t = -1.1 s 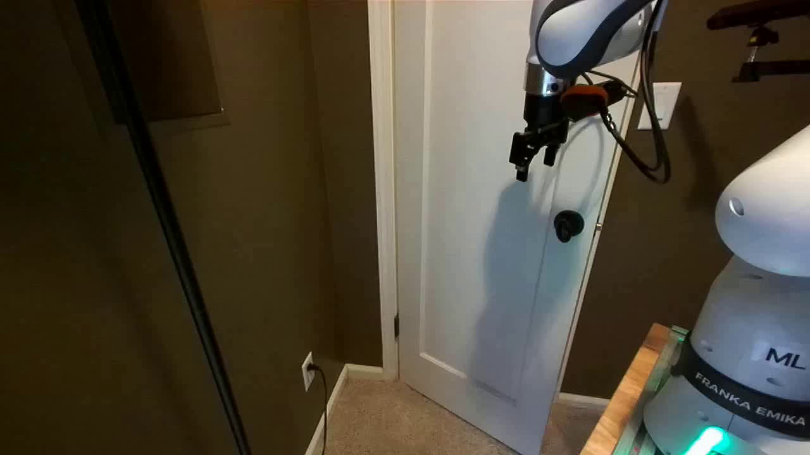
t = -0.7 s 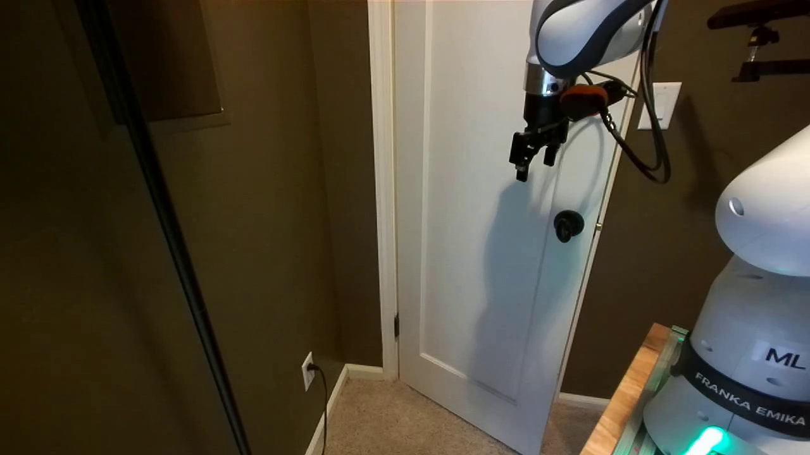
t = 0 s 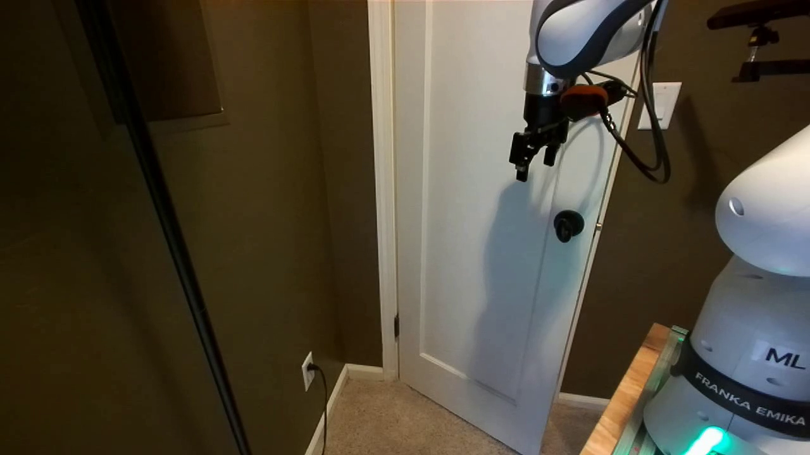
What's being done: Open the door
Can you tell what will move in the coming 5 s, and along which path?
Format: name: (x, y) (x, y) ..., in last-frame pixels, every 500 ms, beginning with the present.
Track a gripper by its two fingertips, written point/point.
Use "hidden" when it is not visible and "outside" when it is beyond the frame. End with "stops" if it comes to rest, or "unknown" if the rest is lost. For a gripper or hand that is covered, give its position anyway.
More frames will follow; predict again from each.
gripper: (547, 164)/(522, 179) (574, 165)/(544, 177) (638, 155)/(595, 161) (680, 131)/(629, 132) (697, 112)/(645, 108) (706, 97)/(656, 84) (688, 90)/(644, 74) (686, 89)/(643, 72) (689, 92)/(646, 76) (690, 90)/(647, 75) (671, 90)/(629, 75)

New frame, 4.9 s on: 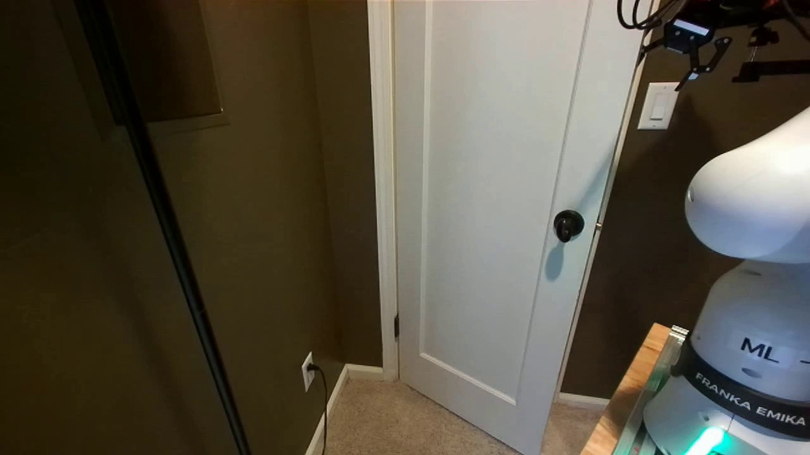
white door with dark knob: (499, 202) (497, 204) (493, 207) (485, 208) (473, 210) (456, 213) (426, 217) (387, 218) (367, 215) (361, 214) (356, 213)
gripper: (676, 90)/(634, 75) (660, 92)/(618, 79) (665, 100)/(621, 91) (645, 111)/(610, 103) (594, 123)/(567, 115) (542, 144)/(520, 132) (484, 138)/(462, 117) (421, 135)/(395, 106) (420, 150)/(389, 137) (486, 143)/(454, 146) (578, 133)/(547, 149)

